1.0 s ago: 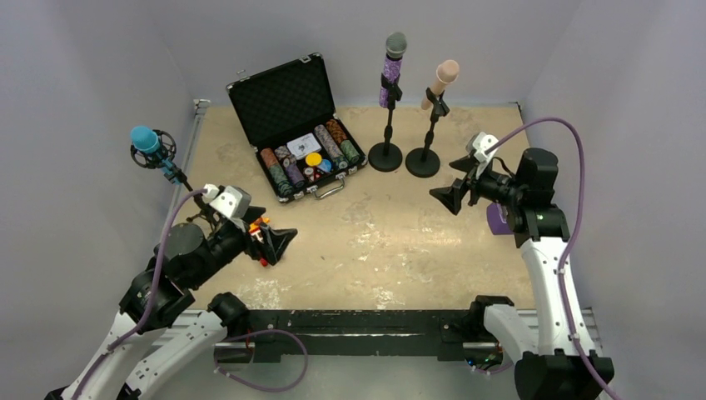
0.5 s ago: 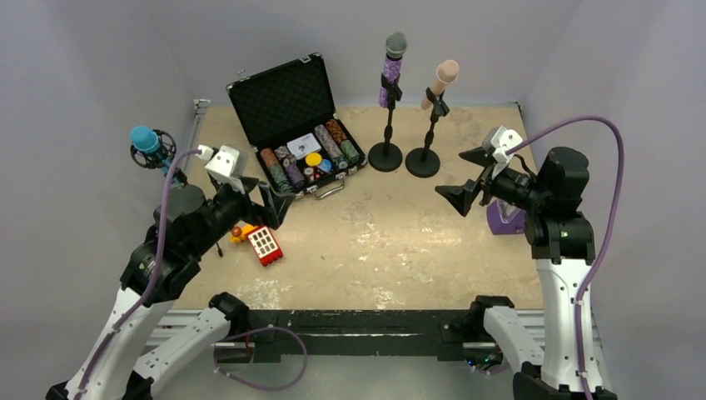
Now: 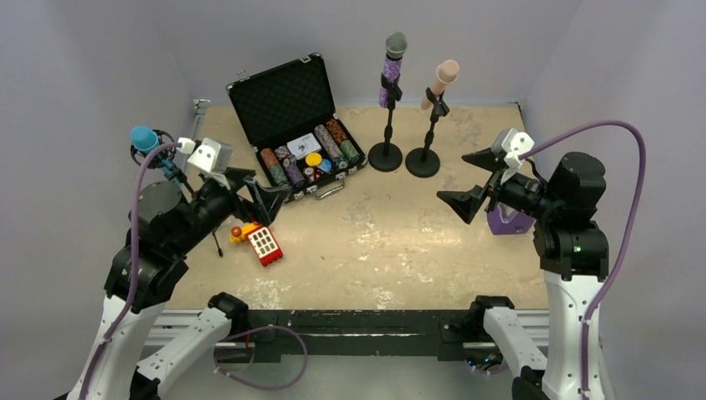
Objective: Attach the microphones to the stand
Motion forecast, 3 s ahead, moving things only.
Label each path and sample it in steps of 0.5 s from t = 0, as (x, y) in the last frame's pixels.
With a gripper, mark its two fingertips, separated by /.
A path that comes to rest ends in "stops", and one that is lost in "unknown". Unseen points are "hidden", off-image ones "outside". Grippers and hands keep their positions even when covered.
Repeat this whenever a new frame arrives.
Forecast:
robot's left gripper: (257, 171)/(290, 187) (248, 182)/(281, 200) (246, 187)/(279, 204) (250, 186)/(282, 202) (253, 190)/(285, 206) stops

